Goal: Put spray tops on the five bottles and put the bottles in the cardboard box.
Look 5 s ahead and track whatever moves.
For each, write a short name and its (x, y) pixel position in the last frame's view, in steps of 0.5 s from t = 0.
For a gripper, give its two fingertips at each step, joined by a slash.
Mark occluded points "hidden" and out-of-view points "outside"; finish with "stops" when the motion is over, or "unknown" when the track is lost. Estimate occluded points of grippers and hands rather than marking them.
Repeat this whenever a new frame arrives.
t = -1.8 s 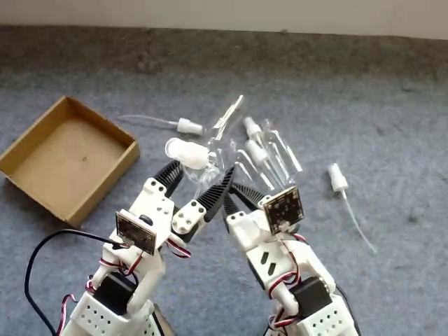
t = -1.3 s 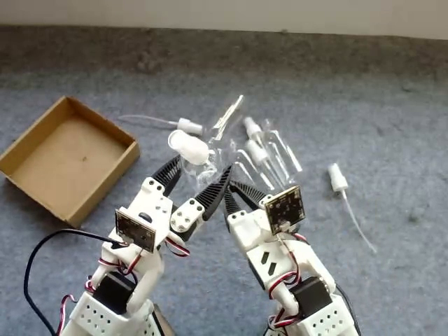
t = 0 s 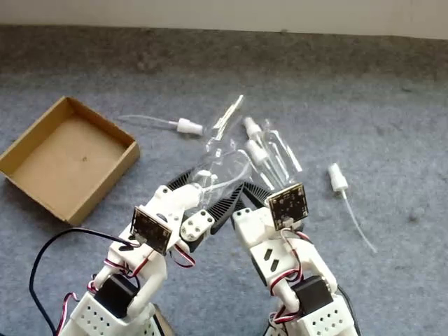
clear plastic bottle: (221, 176) (219, 177) (209, 175) (168, 156) (136, 141) hidden hidden (73, 127) (69, 120) (70, 119) hidden
white spray top: (188, 196) (185, 197) (179, 192) hidden hidden hidden hidden hidden hidden hidden hidden
left gripper: (198, 166)/(244, 183) (195, 168)/(241, 183) (186, 170)/(230, 182) (151, 150)/(193, 158) (117, 133)/(157, 138) (88, 129)/(127, 133) (58, 123)/(98, 127) (54, 123)/(89, 123) (51, 117)/(85, 116) stops
right gripper: (234, 183)/(239, 180) (224, 189)/(229, 186) (216, 205)/(221, 203) (215, 202)/(220, 200) stops

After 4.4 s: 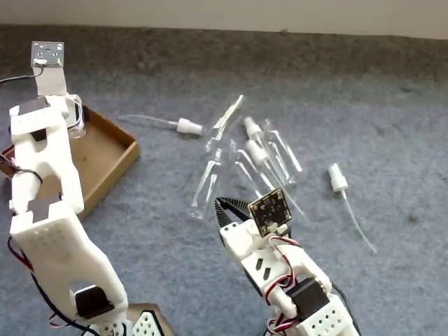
left gripper: (51, 116)/(85, 115) (50, 117)/(86, 117) (48, 118)/(86, 119) (47, 122)/(87, 123) (47, 128)/(90, 132) (46, 135)/(93, 140) (81, 140)/(127, 153) (155, 156)/(196, 175) (189, 167)/(230, 183) (195, 171)/(233, 185) (194, 176)/(227, 189)
right gripper: (215, 199)/(220, 197) (215, 199)/(220, 197) (215, 199)/(220, 197) (216, 198)/(221, 197) (218, 197)/(222, 196) (219, 197)/(224, 195) (238, 188)/(243, 187) (283, 177)/(288, 176) (301, 174)/(306, 174) stops

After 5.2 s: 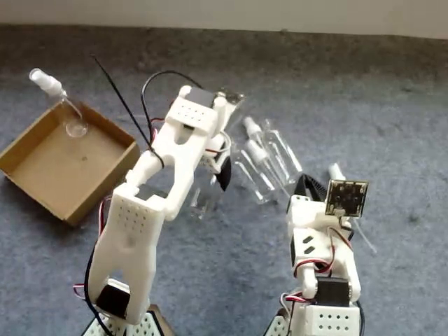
clear plastic bottle: (206, 183) (202, 180) (201, 167) hidden hidden (176, 155) (175, 155) (175, 155) (174, 155) (185, 173) (199, 196)
left gripper: (194, 178)/(225, 191) (192, 176)/(220, 189) (196, 157)/(226, 168) (202, 147)/(229, 164) (185, 142)/(205, 166) (170, 138)/(182, 167) (170, 134)/(177, 161) (173, 133)/(179, 160) (171, 139)/(175, 167) (184, 158)/(186, 187) (199, 181)/(200, 210)

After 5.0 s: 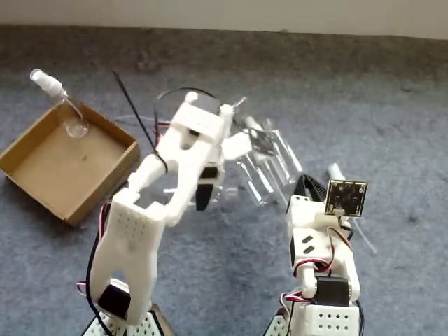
clear plastic bottle: (199, 196) (203, 202) (207, 208) (211, 213) (212, 211) (211, 195) hidden (178, 166) (164, 157) (158, 150) (163, 149)
left gripper: (199, 181)/(200, 210) (204, 188)/(205, 218) (208, 194)/(209, 226) (212, 200)/(214, 234) (213, 198)/(214, 230) (216, 183)/(220, 215) (199, 172)/(206, 208) (171, 158)/(193, 195) (147, 144)/(184, 168) (140, 140)/(183, 155) (146, 138)/(189, 148)
right gripper: (301, 174)/(306, 174) (301, 174)/(306, 174) (301, 174)/(306, 174) (301, 174)/(306, 174) (301, 174)/(306, 174) (301, 174)/(306, 174) (301, 174)/(306, 174) (301, 174)/(306, 174) (301, 175)/(306, 175) (311, 174)/(317, 174) (329, 173)/(336, 172)

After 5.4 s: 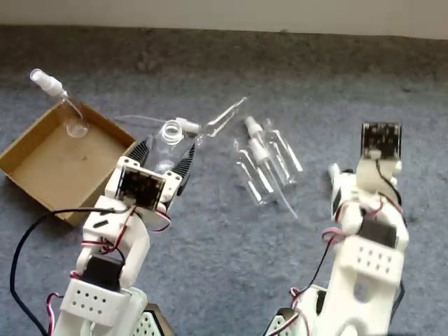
clear plastic bottle: (167, 148) (164, 152) (165, 156) (179, 163) (199, 171) (203, 169) (207, 170) (211, 176) (237, 209) (247, 223) (258, 236)
white spray top: (343, 190) (343, 190) hidden hidden hidden hidden hidden (338, 128) (325, 148) (337, 169) (314, 161)
left gripper: (150, 136)/(195, 142) (151, 135)/(193, 144) (154, 138)/(193, 149) (169, 143)/(206, 158) (190, 151)/(228, 168) (189, 153)/(235, 164) (191, 157)/(240, 166) (195, 165)/(241, 176) (228, 190)/(267, 215) (240, 202)/(276, 232) (255, 214)/(285, 246)
right gripper: (342, 171)/(351, 170) (334, 175)/(354, 173) (327, 177)/(354, 173) (327, 182)/(348, 175) (335, 172)/(351, 168) (346, 146)/(363, 145) (343, 126)/(365, 127) (321, 116)/(351, 116) (310, 127)/(347, 130) (329, 147)/(351, 142) (304, 141)/(335, 146)

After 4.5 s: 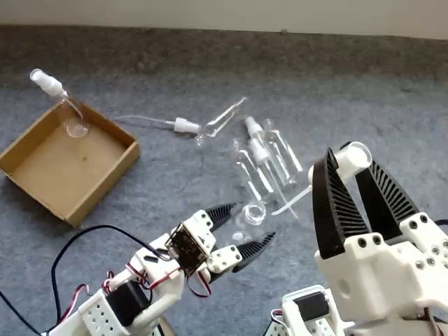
clear plastic bottle: (247, 223) (258, 236) (258, 236) (258, 236) (258, 236) (258, 237) (255, 234) (240, 222) (211, 199) (182, 176) (164, 165)
white spray top: (337, 169) (314, 161) (288, 184) (271, 199) (270, 216) (270, 219) (269, 216) (254, 203) (219, 177) (184, 151) (162, 137)
left gripper: (240, 202)/(276, 232) (255, 214)/(285, 246) (255, 214)/(285, 246) (255, 214)/(285, 246) (255, 214)/(285, 246) (255, 215)/(285, 248) (253, 212)/(283, 244) (237, 202)/(269, 230) (202, 182)/(240, 200) (167, 162)/(210, 170) (145, 153)/(190, 154)
right gripper: (329, 147)/(351, 142) (304, 141)/(335, 146) (270, 173)/(303, 169) (254, 186)/(286, 180) (255, 206)/(282, 200) (256, 210)/(284, 199) (258, 213)/(299, 191) (267, 210)/(314, 186) (273, 201)/(303, 186) (280, 191)/(292, 186) (278, 187)/(283, 186)

